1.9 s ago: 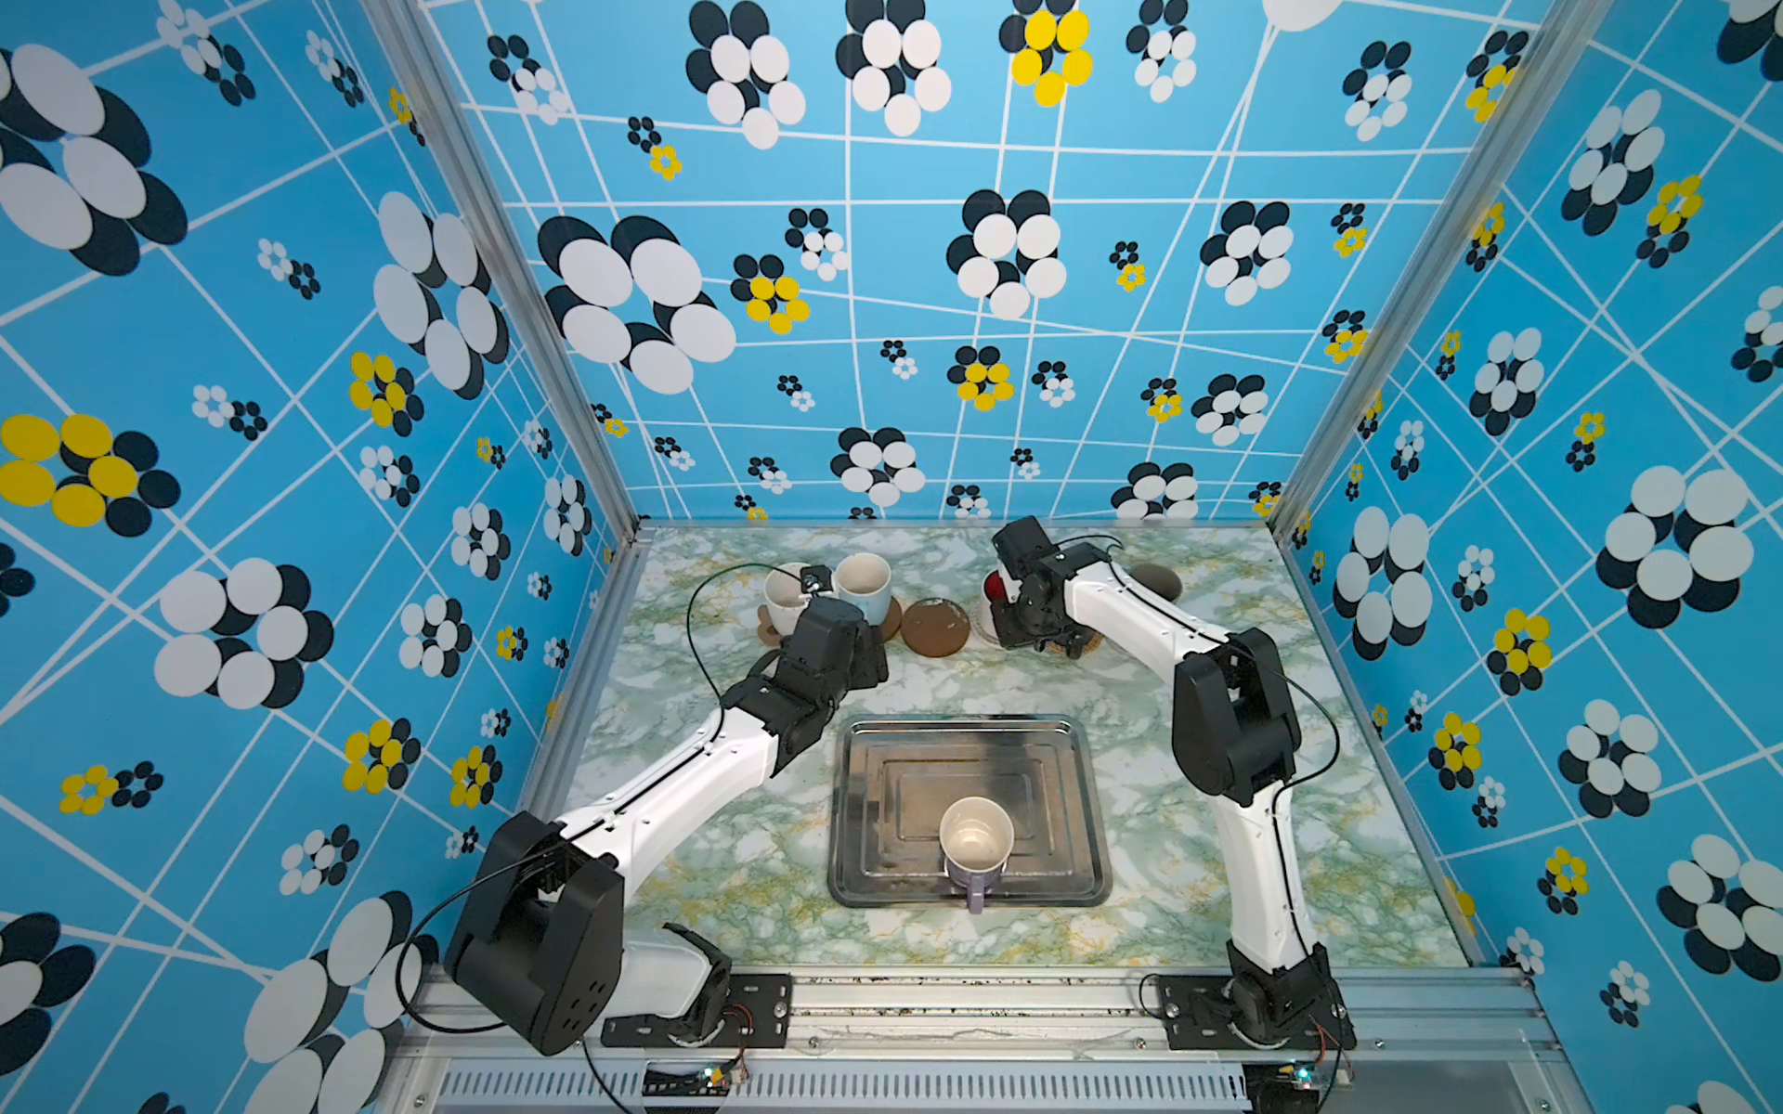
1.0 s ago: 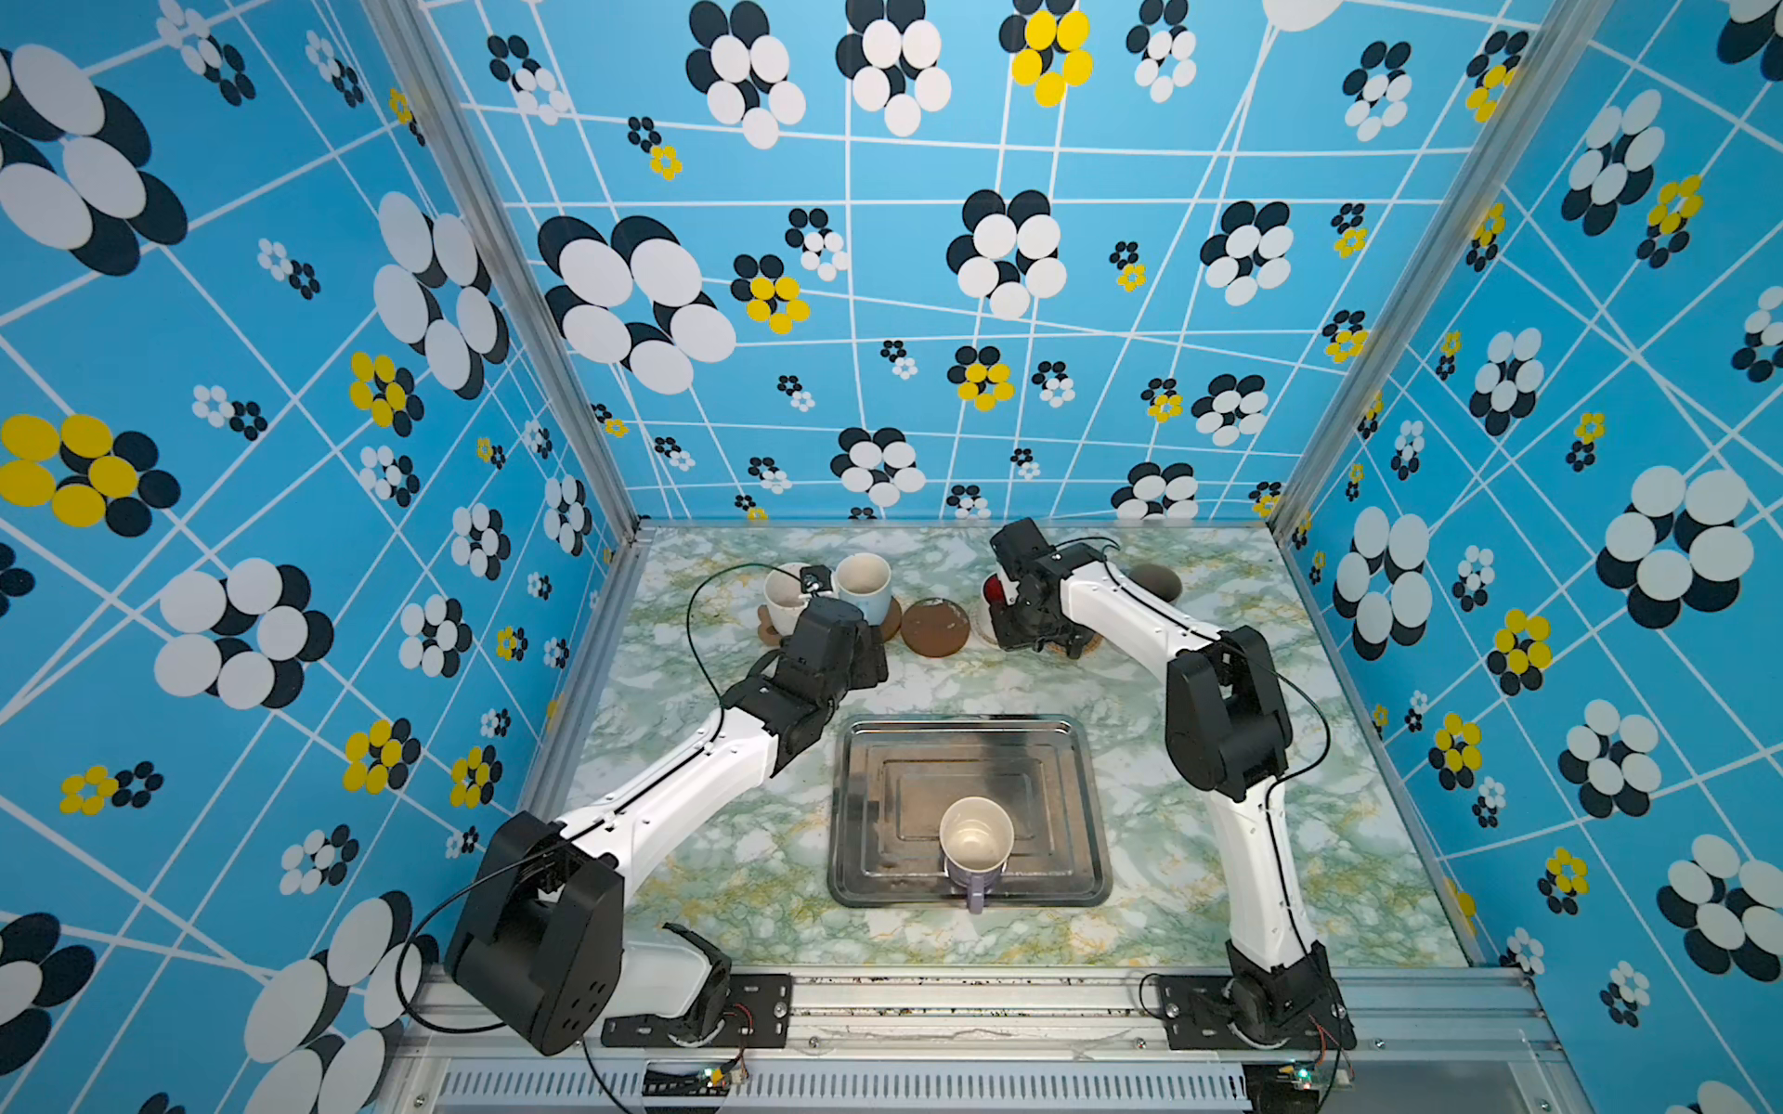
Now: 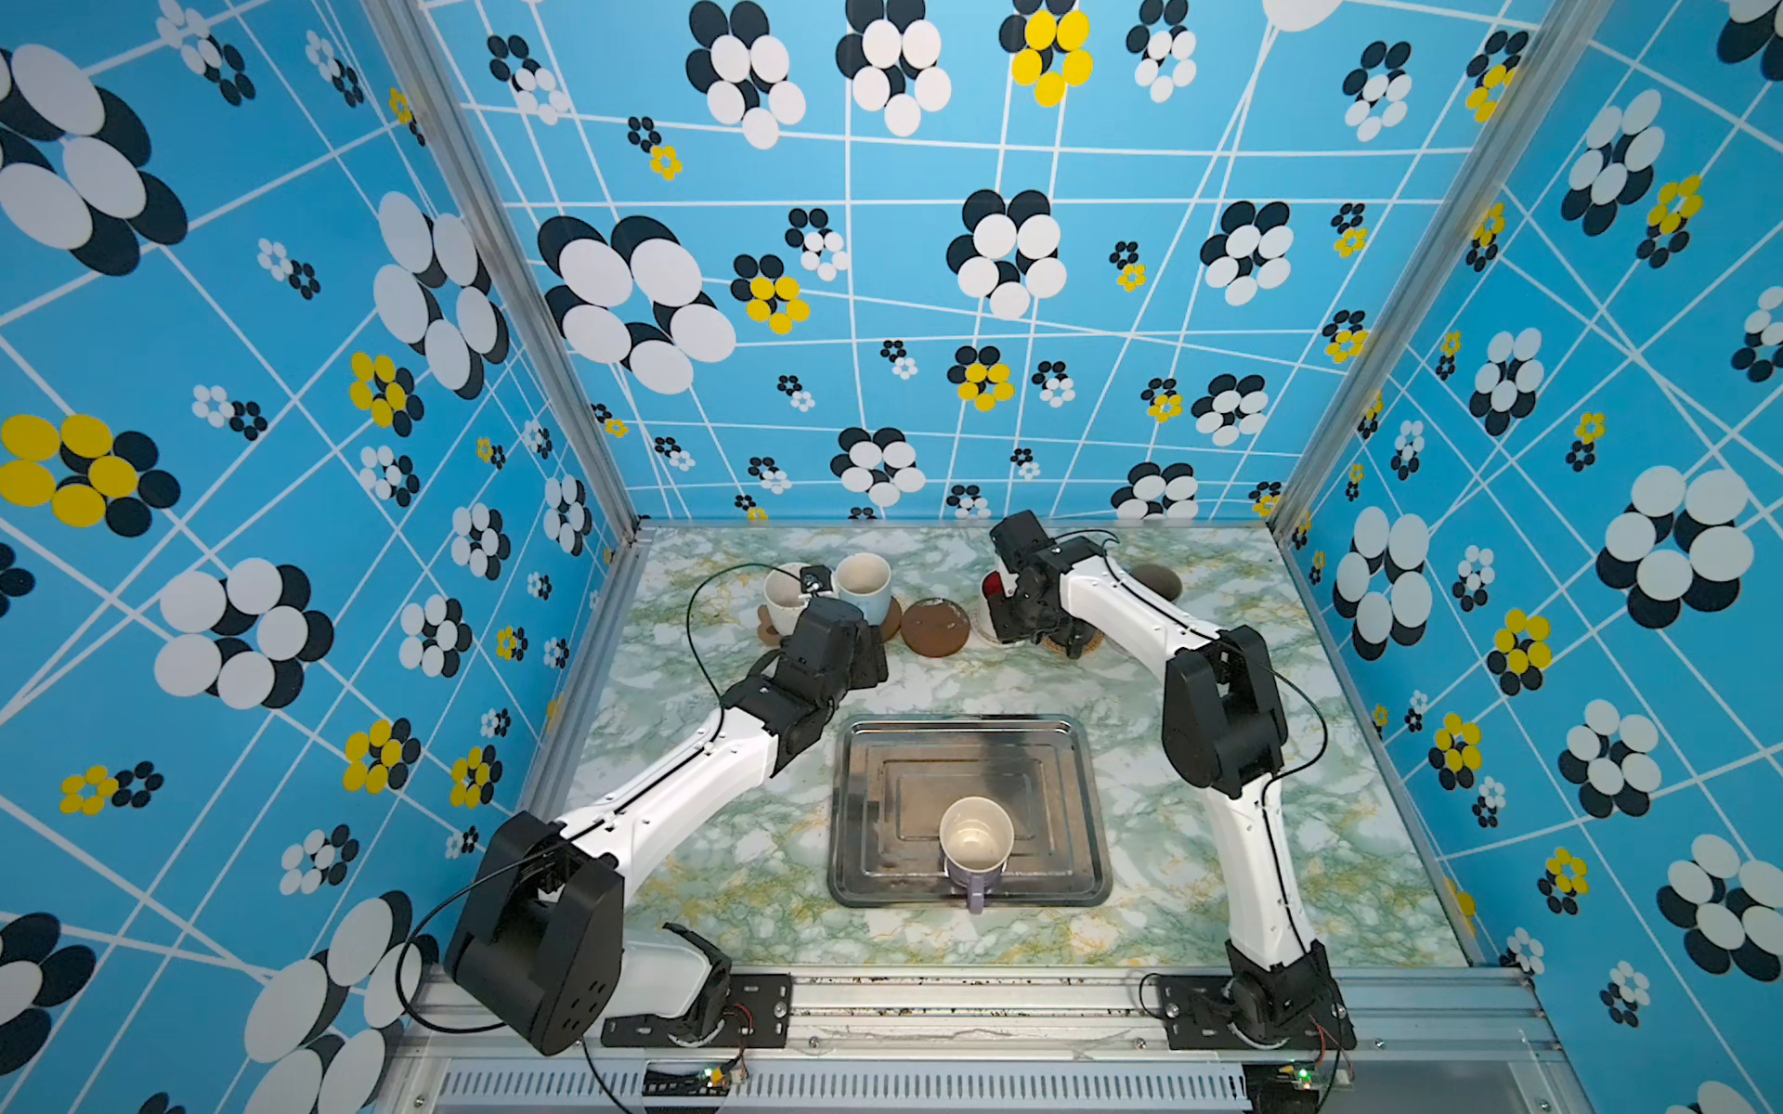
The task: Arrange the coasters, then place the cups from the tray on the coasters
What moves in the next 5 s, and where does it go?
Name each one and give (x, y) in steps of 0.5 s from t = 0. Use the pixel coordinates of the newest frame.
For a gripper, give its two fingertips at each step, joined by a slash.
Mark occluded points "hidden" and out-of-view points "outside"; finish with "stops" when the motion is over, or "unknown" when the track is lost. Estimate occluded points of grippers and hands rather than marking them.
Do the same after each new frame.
robot's left gripper: (822, 641)/(875, 635) (821, 638)/(874, 632) (819, 636)/(873, 630) (837, 644)/(890, 640) (909, 635)/(965, 645) (944, 744)/(998, 772) (944, 768)/(998, 799) (940, 768)/(994, 799) (932, 825)/(987, 858) (937, 898)/(992, 923) (948, 910)/(1000, 920)
robot's right gripper: (1002, 632)/(1026, 627) (1005, 631)/(1035, 624) (1016, 588)/(1063, 584) (1024, 587)/(1075, 596) (1050, 592)/(1103, 603) (1058, 599)/(1118, 610) (1080, 583)/(1141, 608) (1089, 591)/(1136, 626) (1090, 588)/(1148, 623) stops

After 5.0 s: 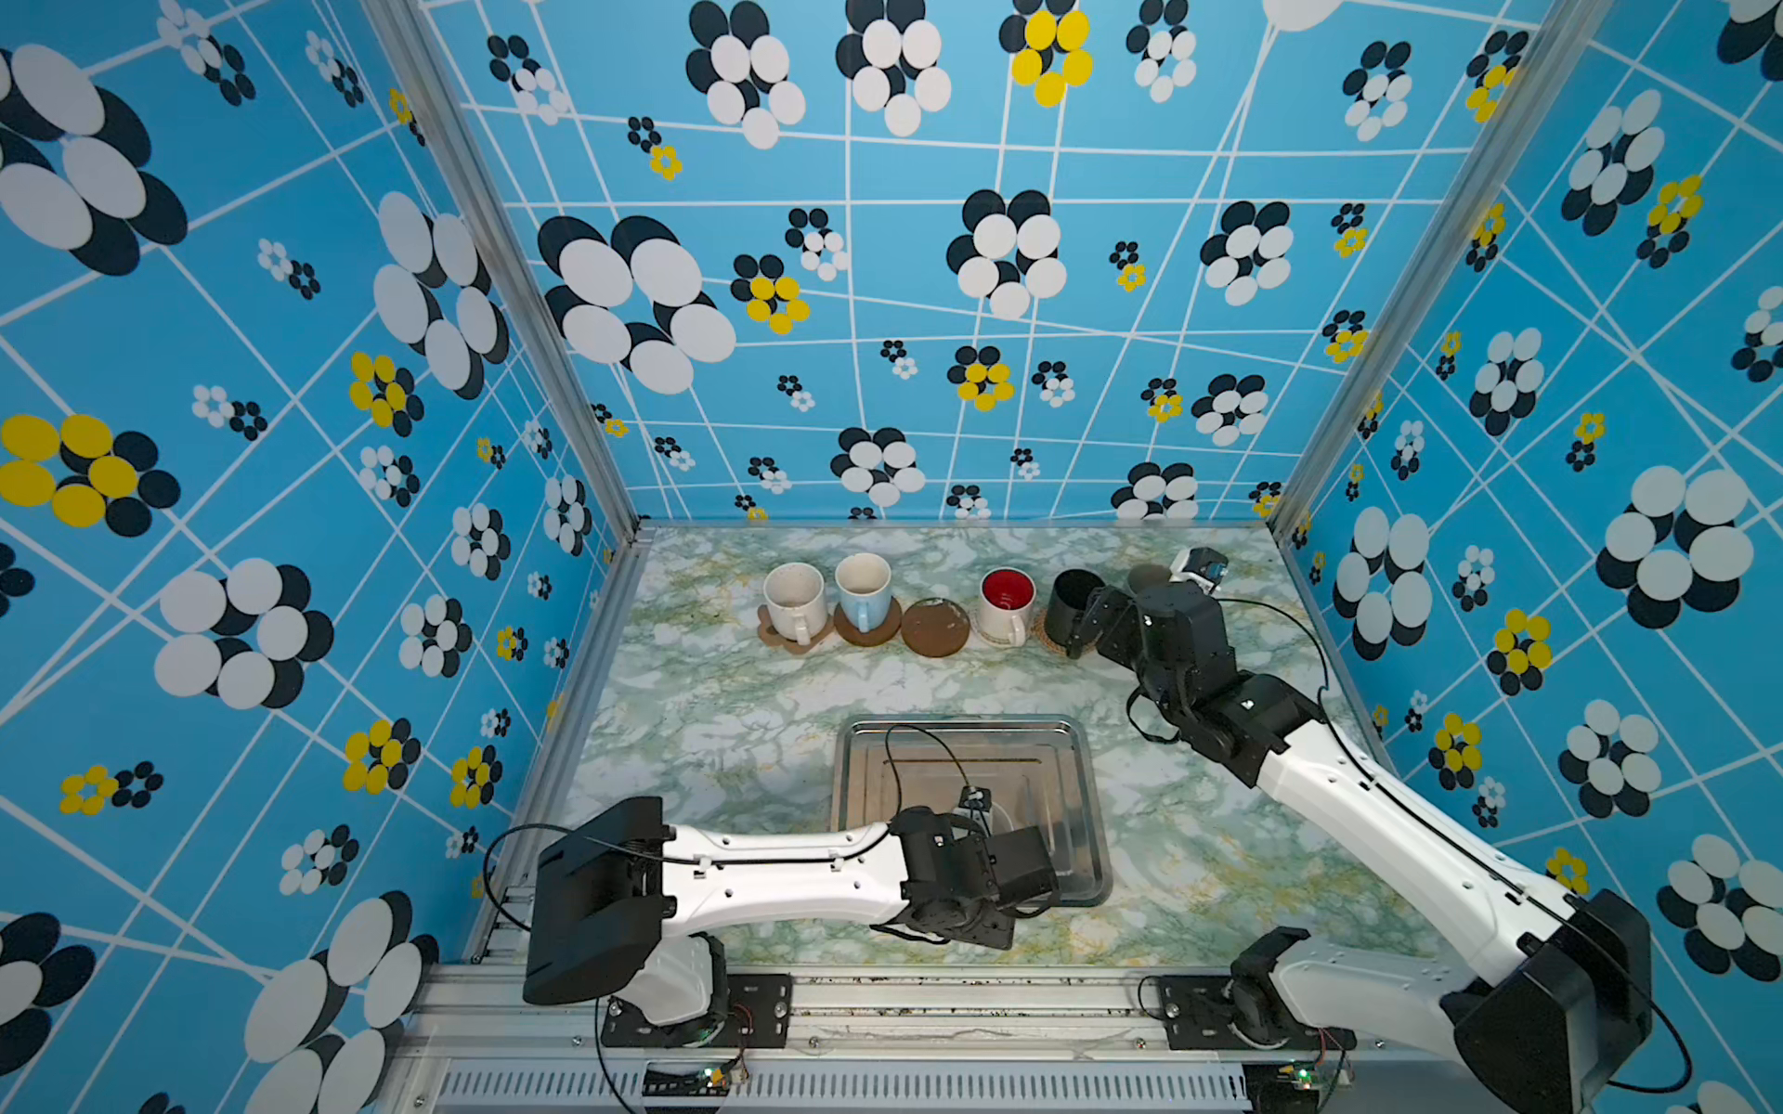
purple mug with white interior: (975, 844) (975, 844) (975, 844) (975, 844) (975, 844) (975, 844) (974, 842) (972, 839) (967, 830) (960, 810) (954, 789)
robot's left gripper: (948, 910)/(1000, 920) (954, 913)/(992, 917) (953, 902)/(984, 905) (961, 895)/(989, 899) (960, 896)/(983, 900) (965, 895)/(976, 897) (959, 891)/(970, 893) (951, 884)/(961, 886) (949, 876)/(960, 878) (941, 854)/(952, 856) (933, 837)/(944, 839)

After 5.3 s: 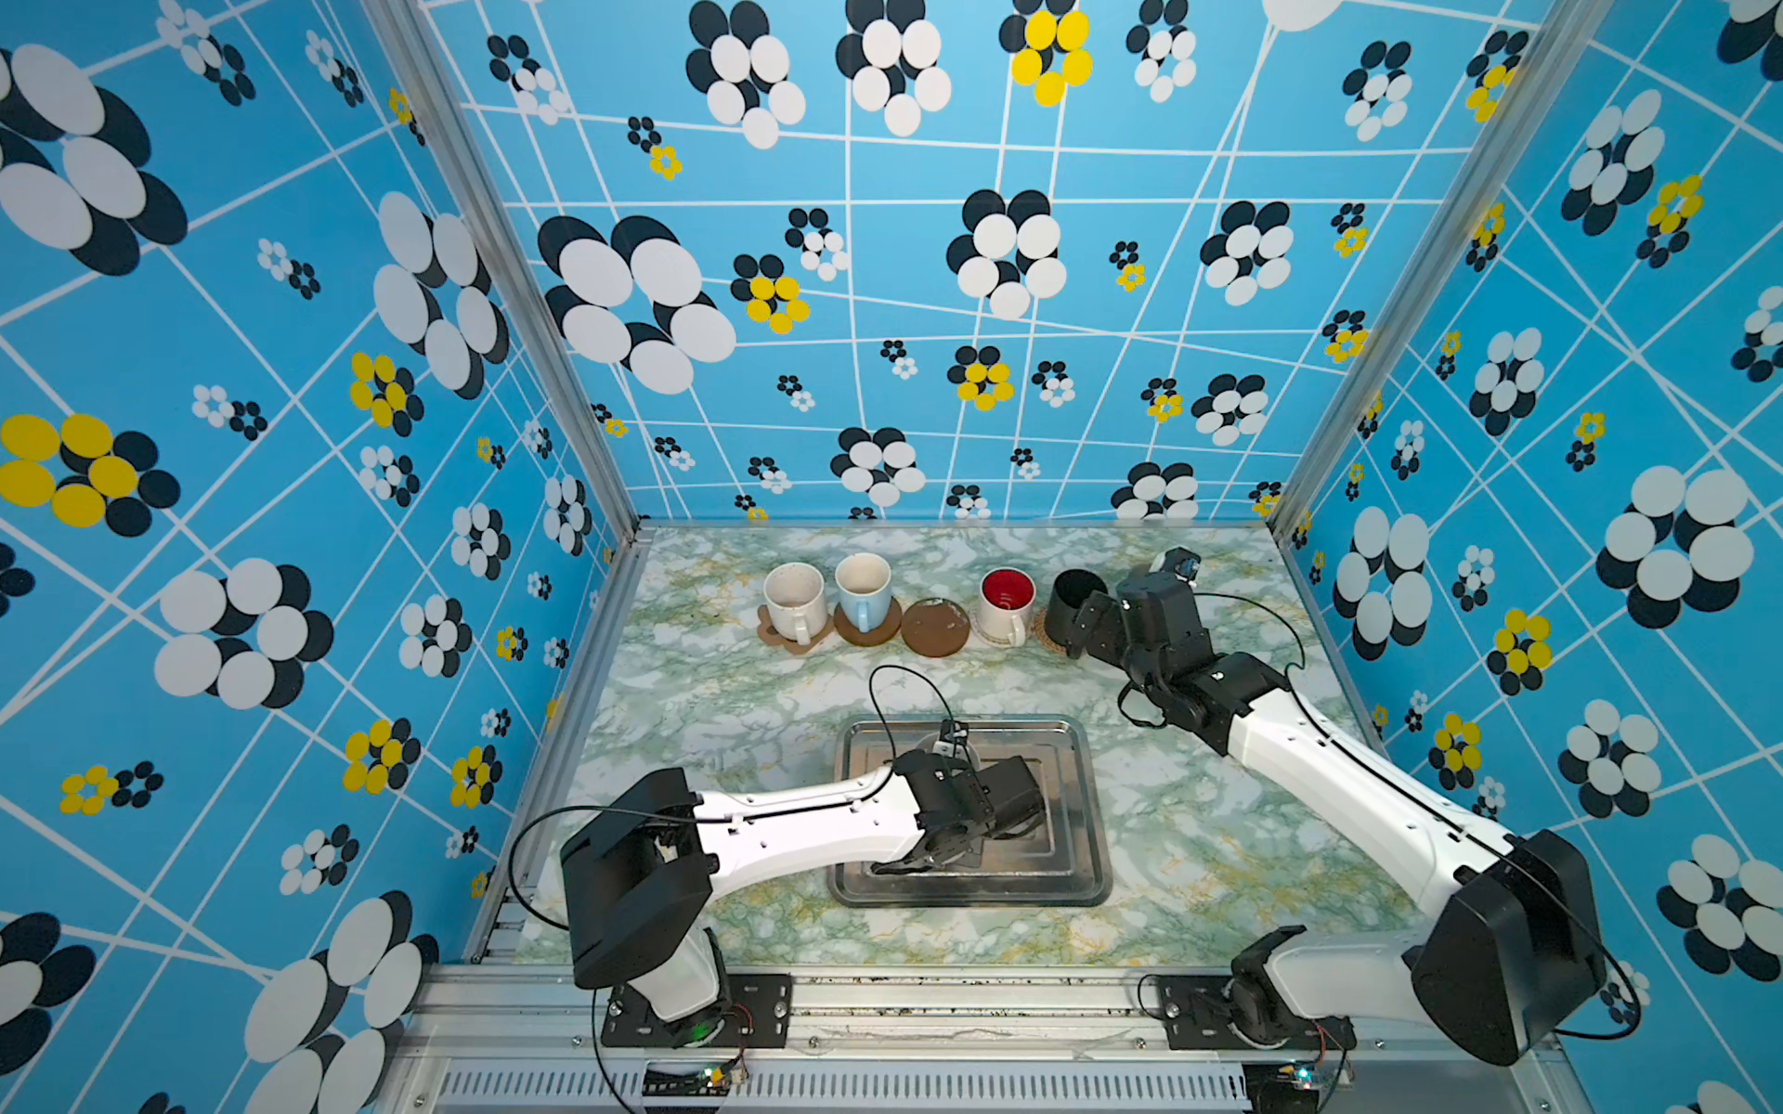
purple mug with white interior: (950, 774) (944, 749) (944, 724) (942, 697) (942, 682) hidden hidden hidden hidden hidden hidden
robot's left gripper: (930, 826)/(941, 828) (929, 805)/(939, 807) (930, 780)/(941, 781) (929, 752)/(939, 754) (930, 728)/(940, 730) (927, 703)/(936, 704) (927, 679)/(937, 680) (931, 655)/(940, 657) (928, 641)/(937, 642) stops

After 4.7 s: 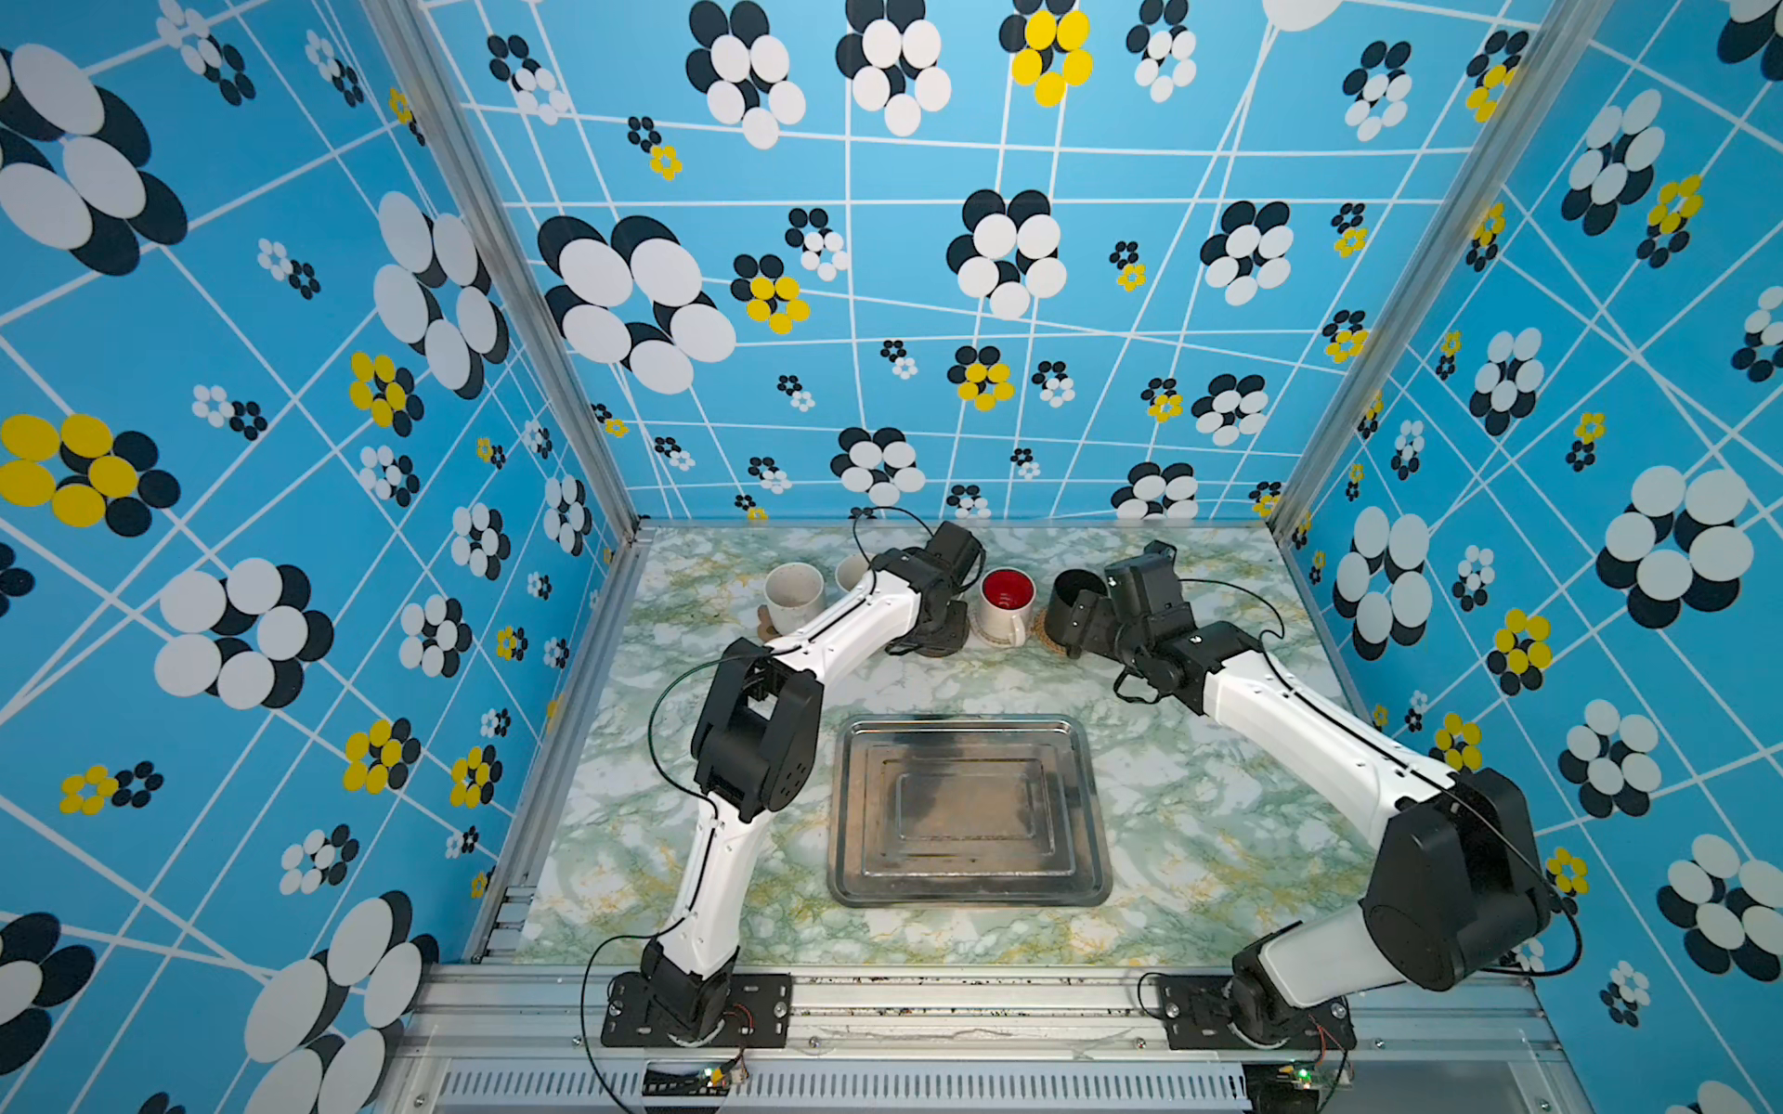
robot's left gripper: (928, 636)/(937, 637) (927, 640)/(936, 641) (925, 643)/(934, 644) (929, 638)/(938, 639) (930, 640)/(938, 641) (931, 639)/(939, 641) (928, 639)/(942, 641) (921, 637)/(950, 640) (918, 626)/(961, 633) (899, 625)/(955, 634) (844, 637)/(918, 647)

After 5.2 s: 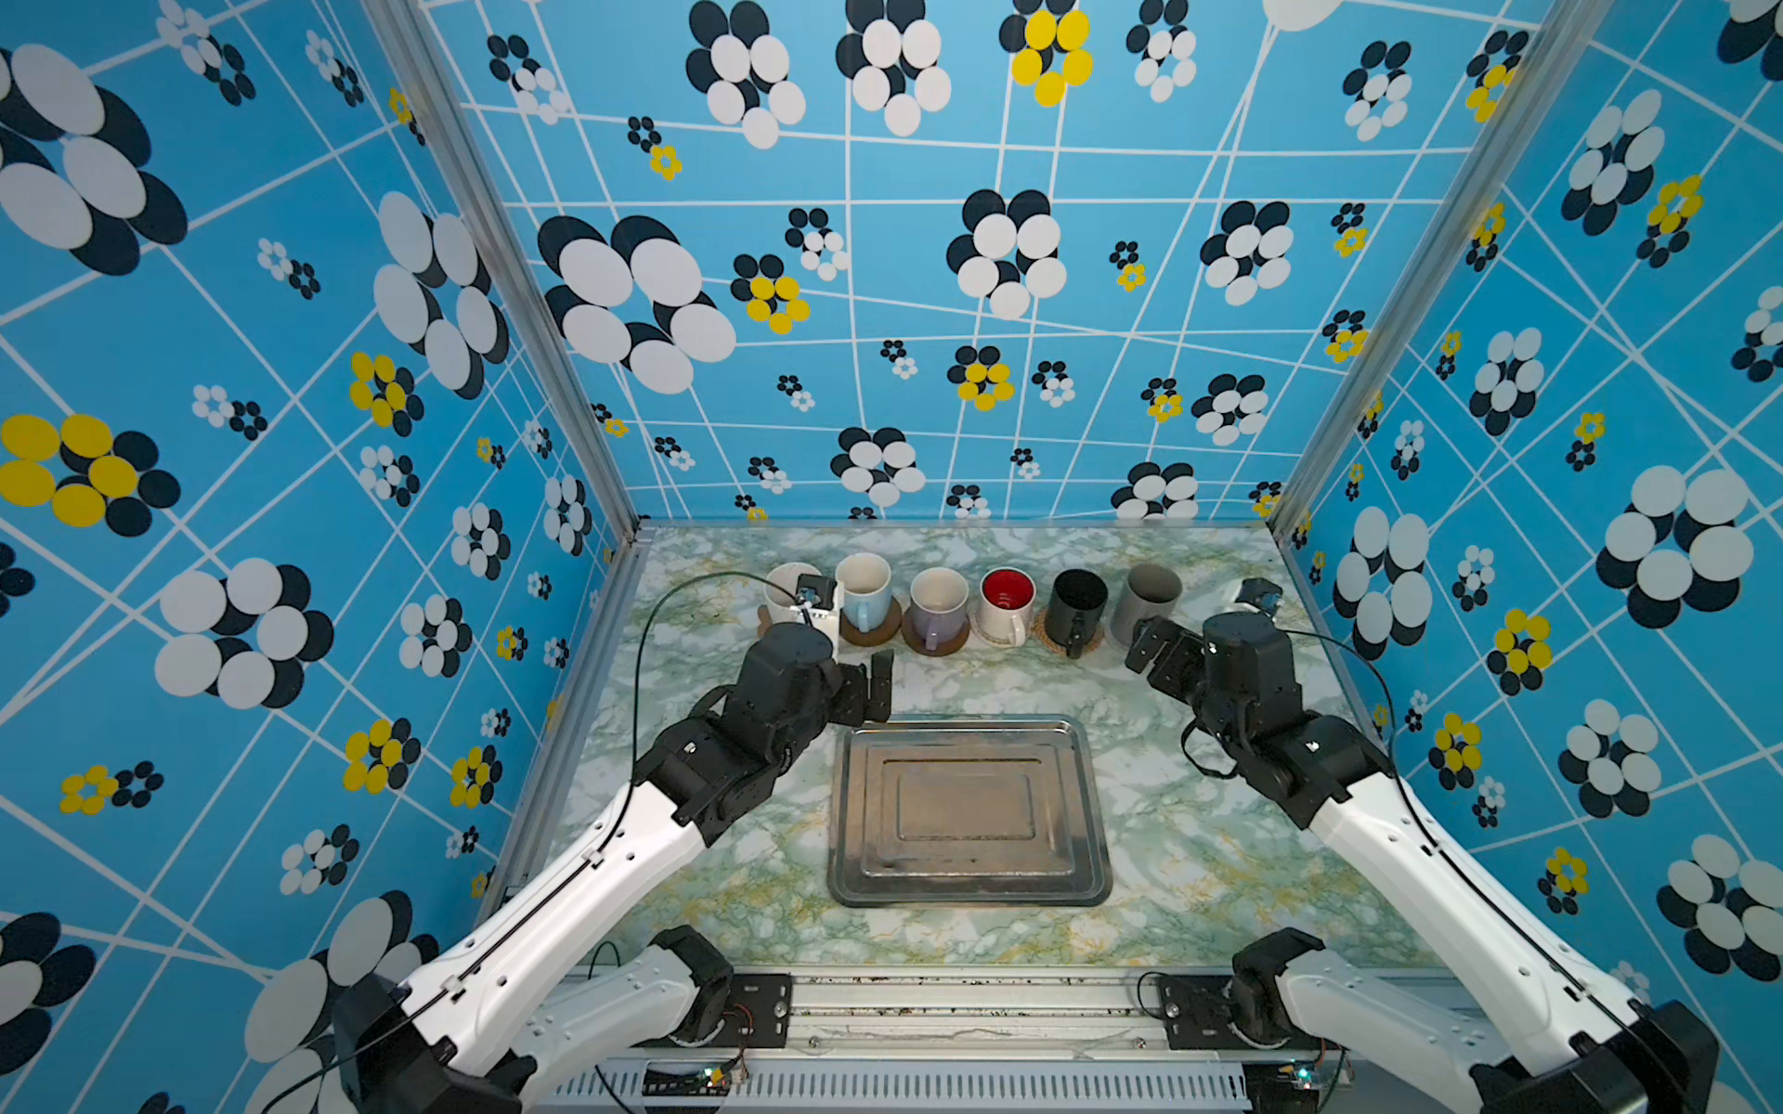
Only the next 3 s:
robot's left gripper: (815, 643)/(892, 655) (720, 678)/(803, 682) (680, 716)/(758, 708) (687, 713)/(760, 705) (691, 702)/(760, 696) (709, 685)/(775, 685) (717, 660)/(781, 661)
robot's right gripper: (1138, 624)/(1205, 656) (1205, 629)/(1283, 662) (1180, 655)/(1261, 667) (1173, 664)/(1246, 674) stops

